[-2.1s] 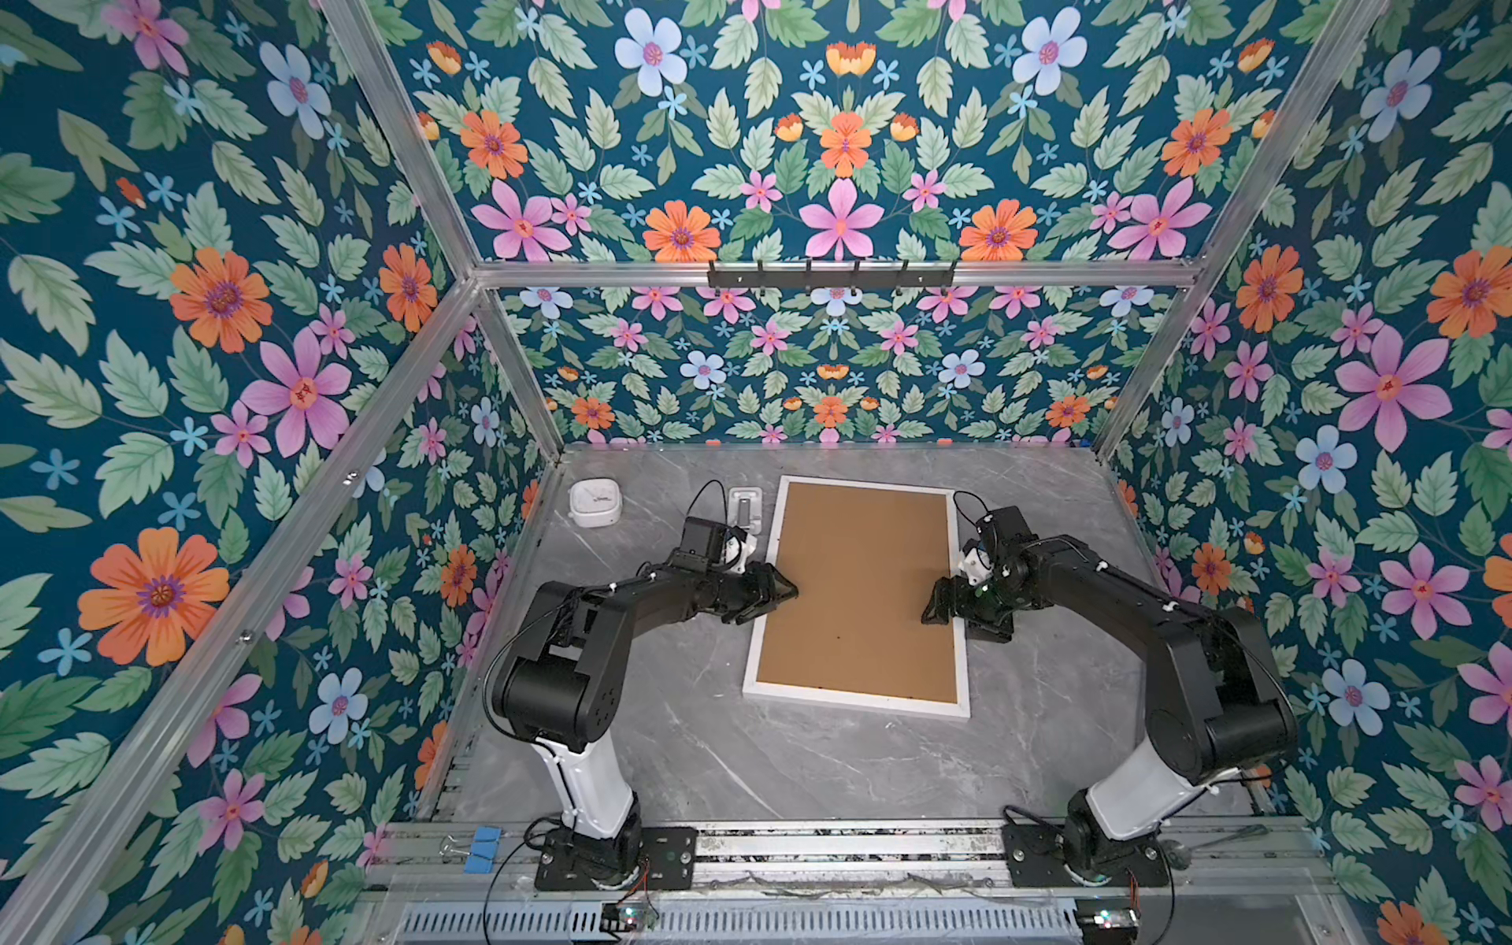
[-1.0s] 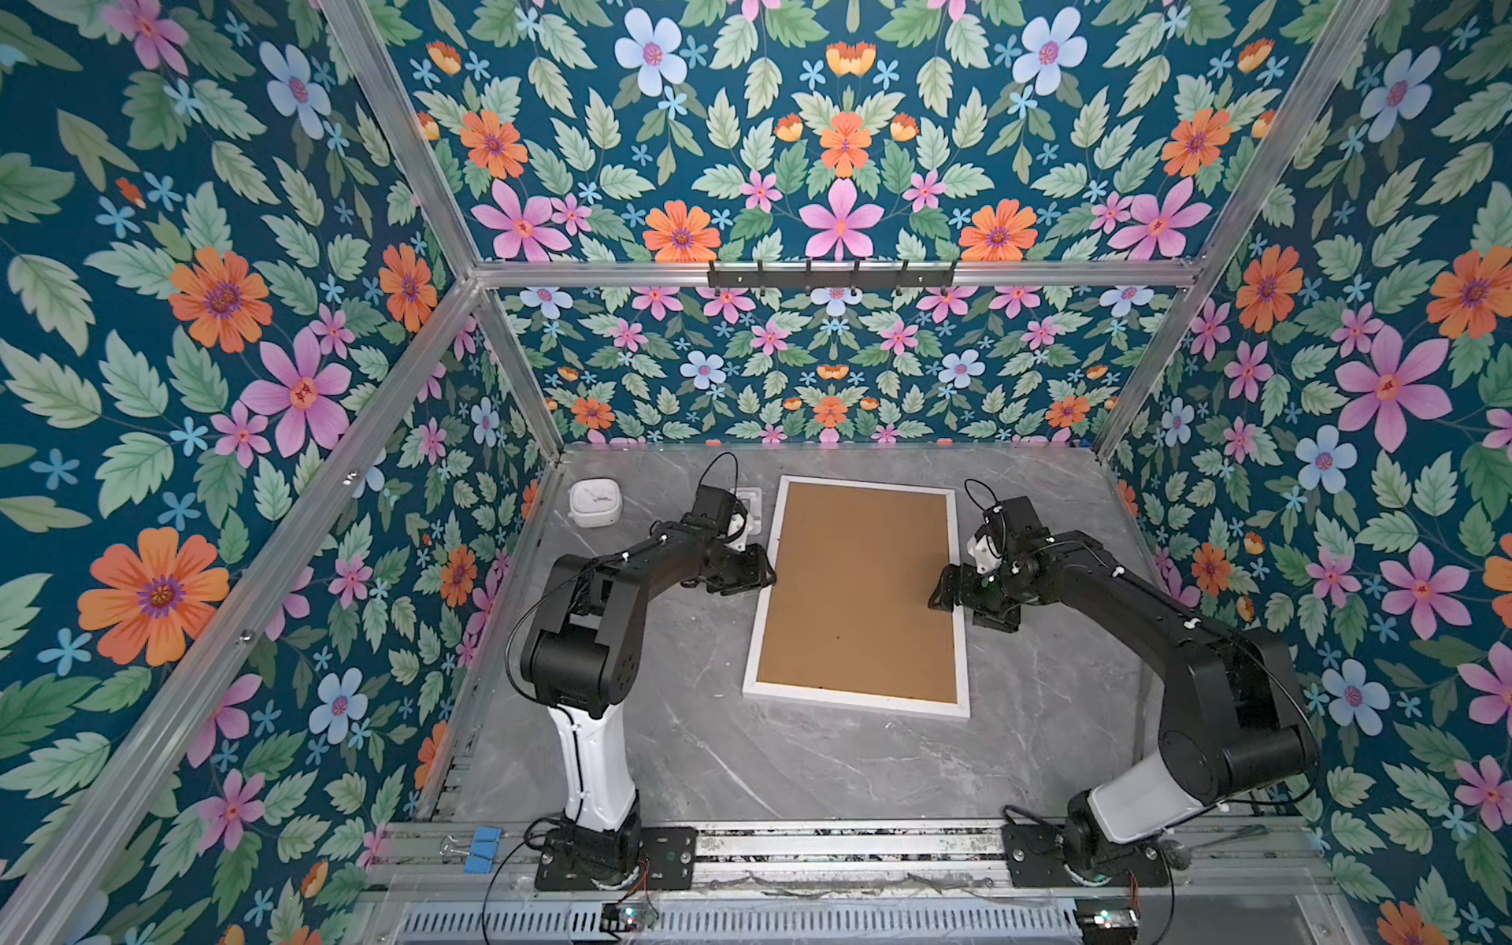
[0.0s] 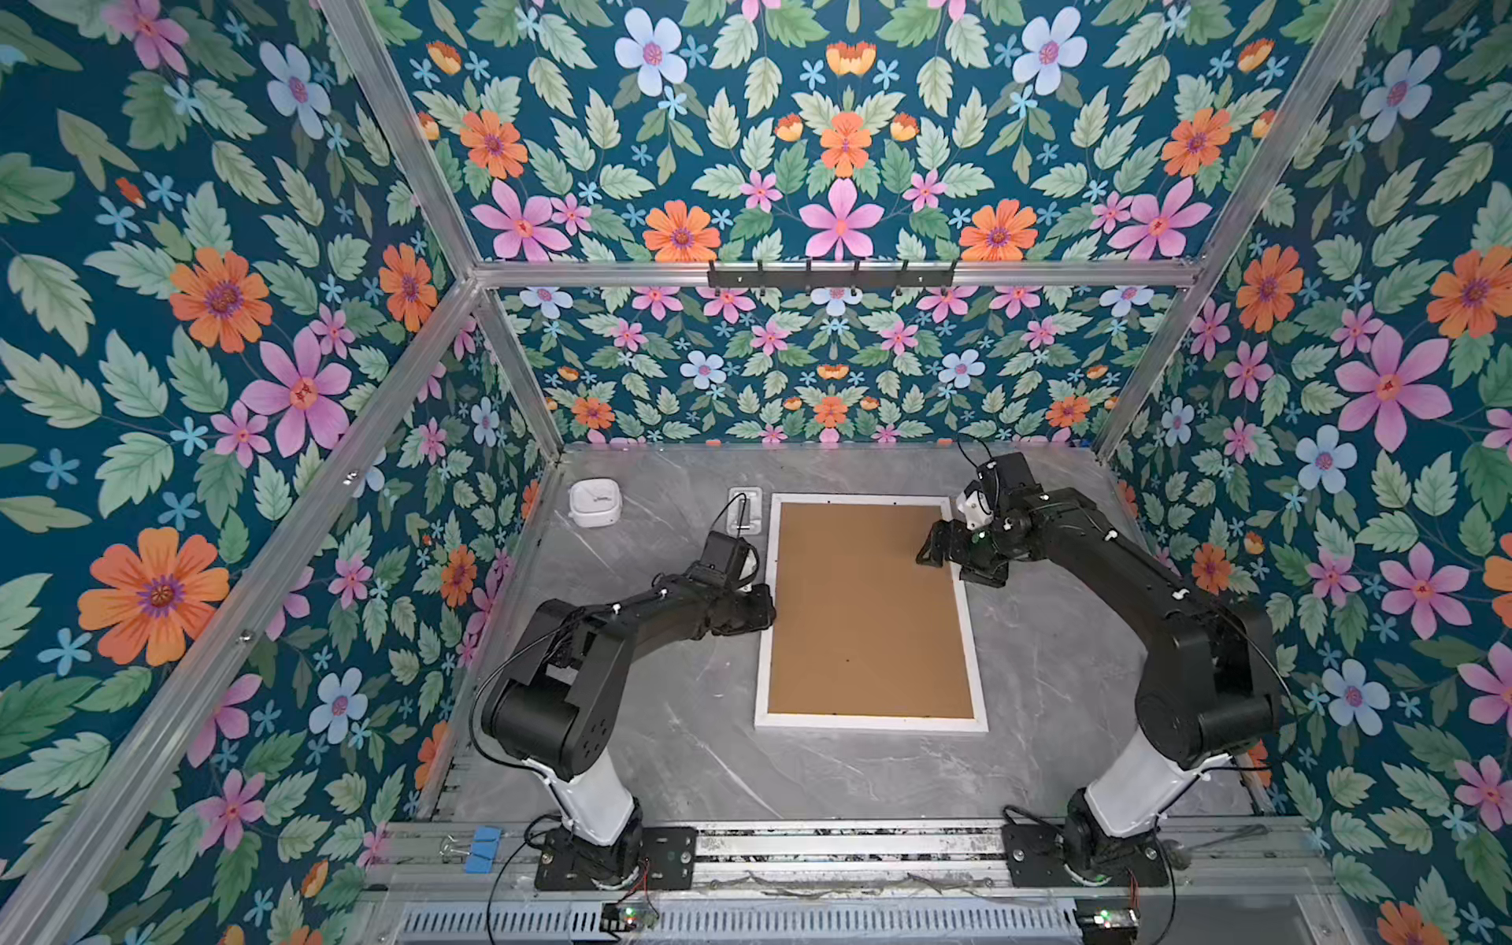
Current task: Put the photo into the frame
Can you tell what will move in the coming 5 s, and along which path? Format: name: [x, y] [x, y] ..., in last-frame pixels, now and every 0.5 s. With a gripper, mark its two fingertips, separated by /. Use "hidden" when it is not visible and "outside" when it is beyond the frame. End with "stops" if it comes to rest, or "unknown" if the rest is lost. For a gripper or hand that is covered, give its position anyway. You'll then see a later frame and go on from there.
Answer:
robot's right gripper: [920, 559]/[960, 574] [934, 610]/[985, 628] [936, 628]/[982, 645] [925, 638]/[968, 653] [923, 651]/[964, 667] [918, 654]/[958, 669] [917, 637]/[957, 651] [917, 608]/[957, 623] [919, 589]/[959, 605] [917, 581]/[955, 596] [912, 572]/[949, 588]

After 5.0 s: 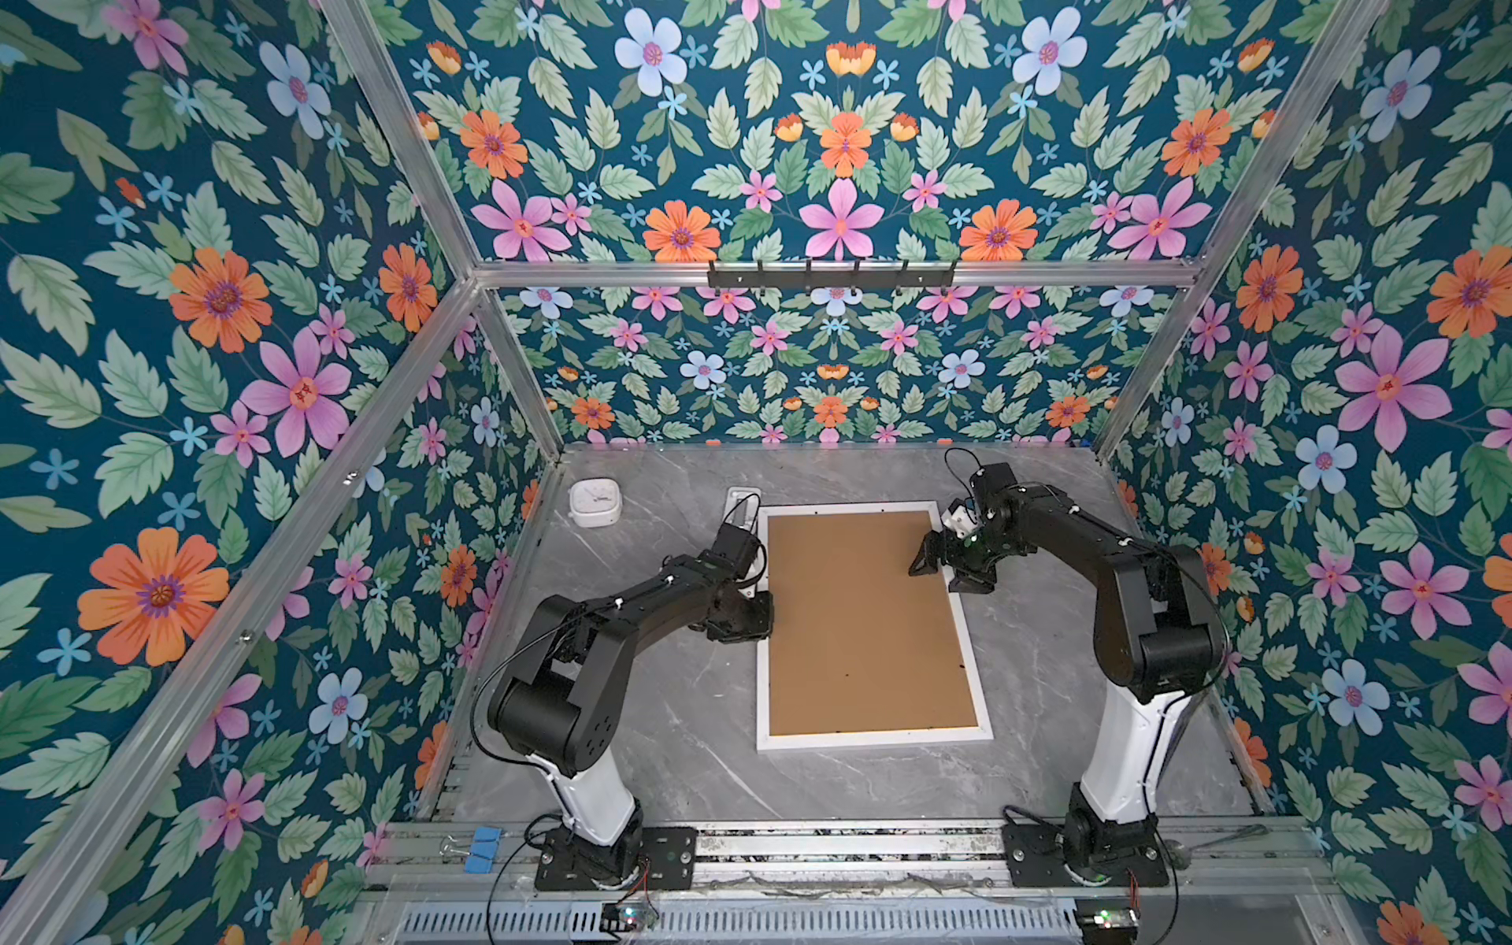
robot's right gripper: [912, 572]/[949, 588] [910, 573]/[946, 589] [902, 575]/[938, 588] [909, 535]/[943, 550] [908, 519]/[942, 535] [905, 517]/[937, 533] [893, 523]/[924, 537] [904, 528]/[939, 542] [918, 654]/[967, 654] [942, 724]/[999, 719] [937, 729]/[994, 727]

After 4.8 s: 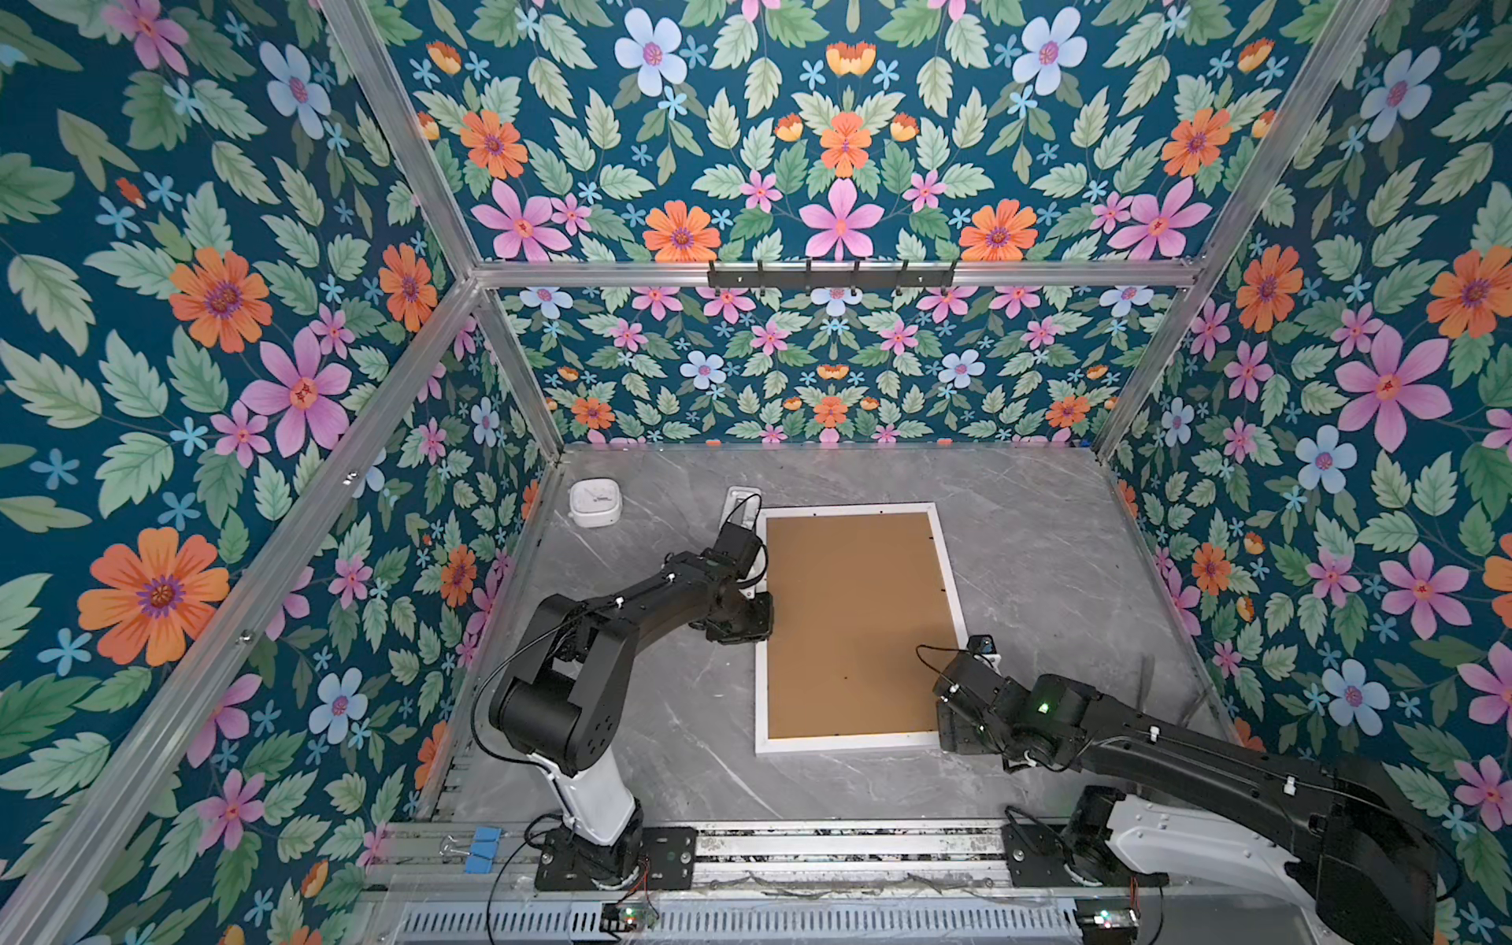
robot's left gripper: [754, 638]/[765, 637] [755, 639]/[765, 638] [755, 640]/[765, 638] [755, 640]/[765, 638] [746, 632]/[768, 629] [759, 674]/[781, 667] [766, 685]/[785, 678] [773, 688]/[790, 681] [779, 646]/[797, 640] [758, 615]/[775, 610] [758, 610]/[775, 605]
robot's right gripper: [944, 727]/[1001, 725] [934, 733]/[990, 731] [935, 731]/[991, 732] [931, 717]/[988, 720] [933, 661]/[985, 673] [938, 650]/[981, 664] [939, 642]/[973, 652] [942, 644]/[967, 651] stops

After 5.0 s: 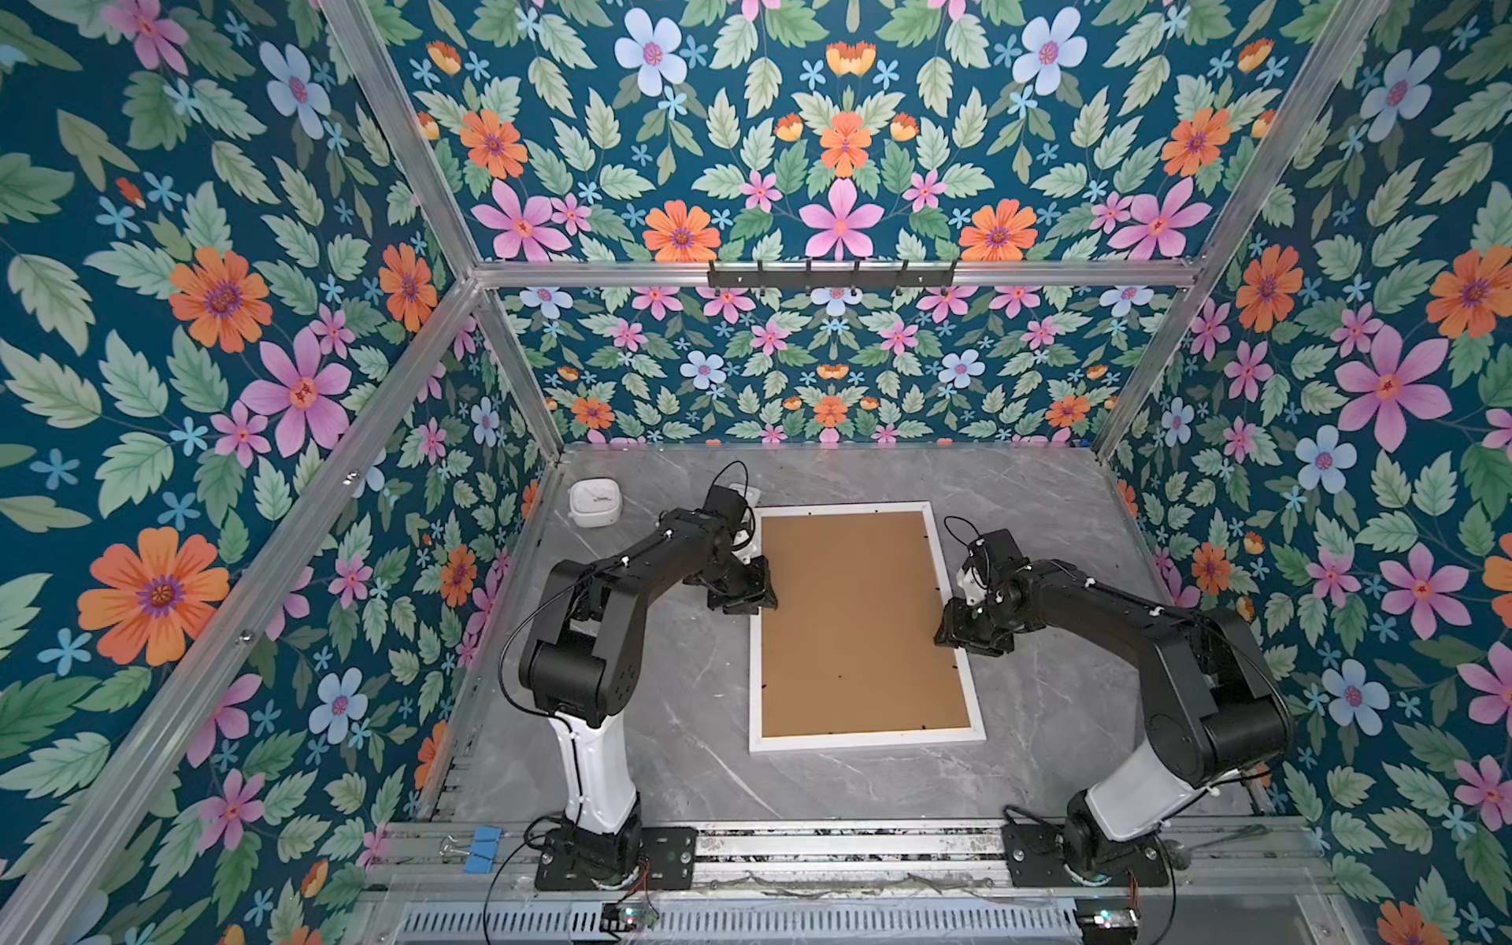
robot's left gripper: [758, 610]/[775, 605] [768, 610]/[782, 605] [769, 581]/[784, 575] [753, 543]/[767, 537] [756, 541]/[769, 535] [773, 549]/[785, 544] [750, 556]/[764, 552] [739, 591]/[753, 587] [753, 593]/[763, 590] stops
robot's right gripper: [937, 642]/[961, 648] [937, 641]/[961, 647] [934, 640]/[957, 646] [933, 641]/[956, 646] [933, 641]/[956, 647] [934, 641]/[956, 646] [928, 595]/[962, 602] [885, 516]/[912, 525] [869, 492]/[888, 505] [865, 490]/[882, 502] [864, 506]/[879, 518]

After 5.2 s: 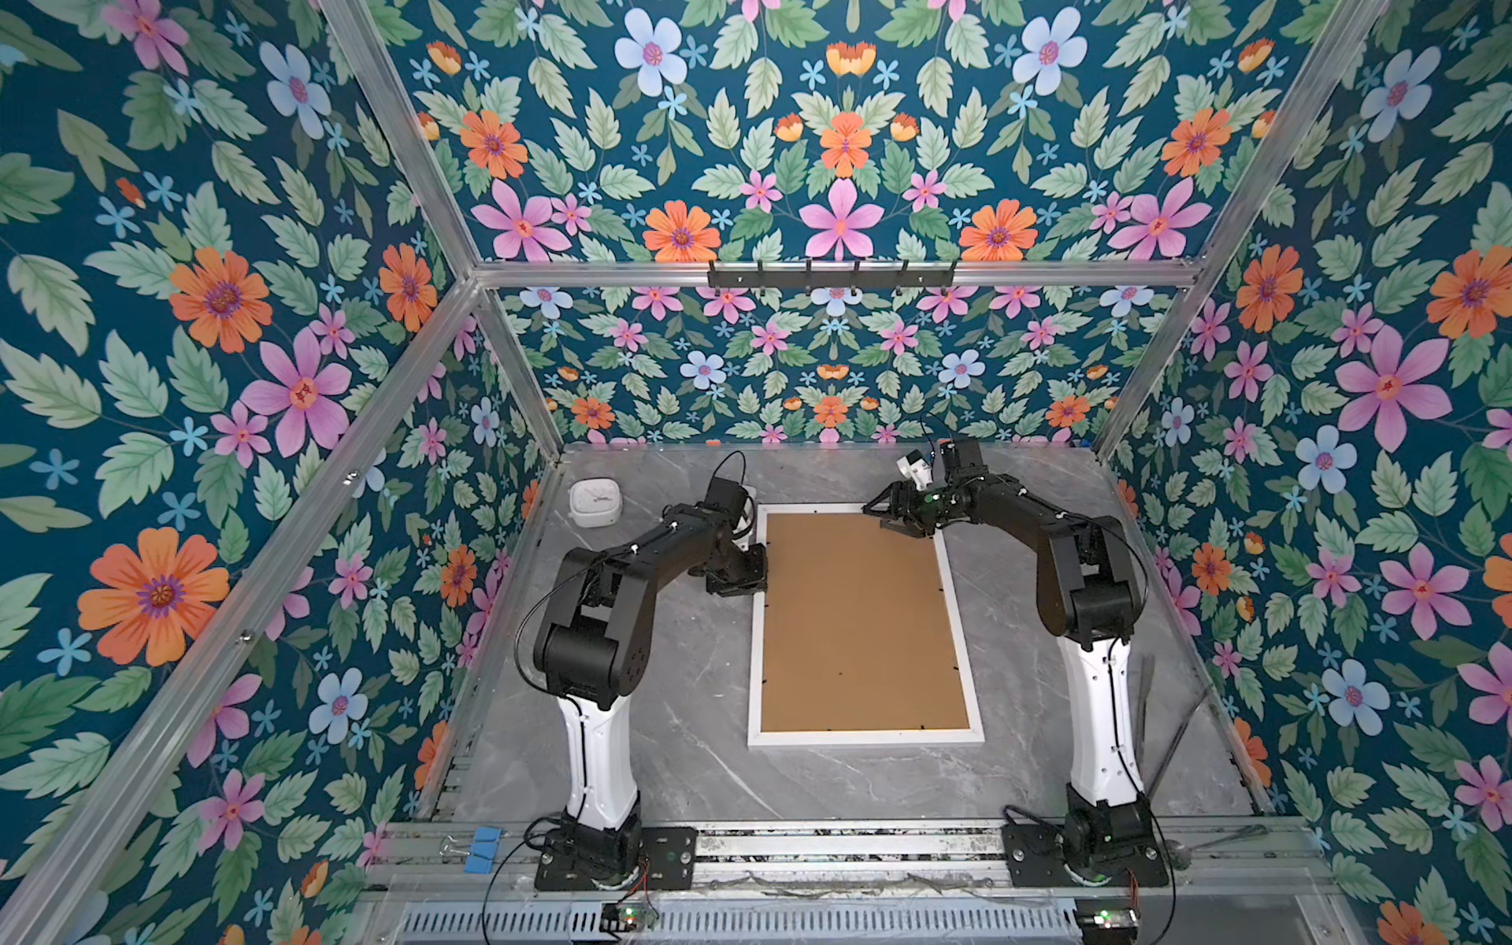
robot's right gripper: [867, 509]/[884, 521] [870, 487]/[888, 500] [869, 491]/[886, 505] [868, 495]/[885, 508] [869, 500]/[885, 511] [869, 509]/[885, 520] [837, 488]/[852, 500] [810, 489]/[825, 502] [804, 495]/[818, 507] stops

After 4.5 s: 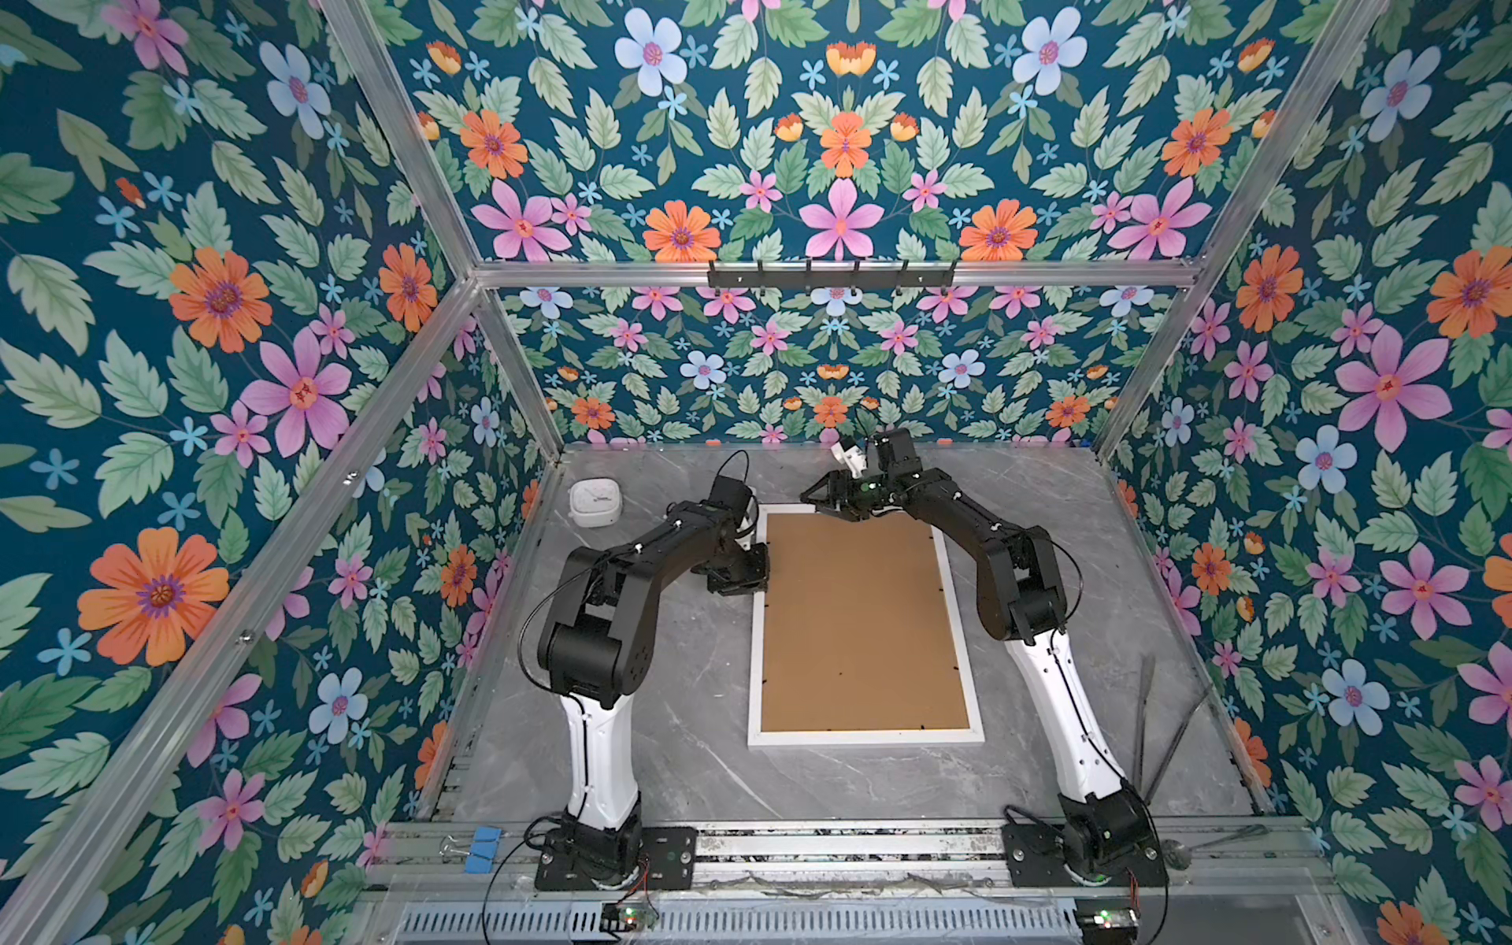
robot's right gripper: [803, 501]/[818, 510] [803, 506]/[818, 513] [802, 515]/[818, 521] [807, 512]/[828, 519] [832, 643]/[864, 629] [833, 726]/[860, 687] [835, 731]/[854, 691] [834, 728]/[852, 688] [837, 729]/[851, 690] [828, 714]/[843, 679] [819, 700]/[842, 664]

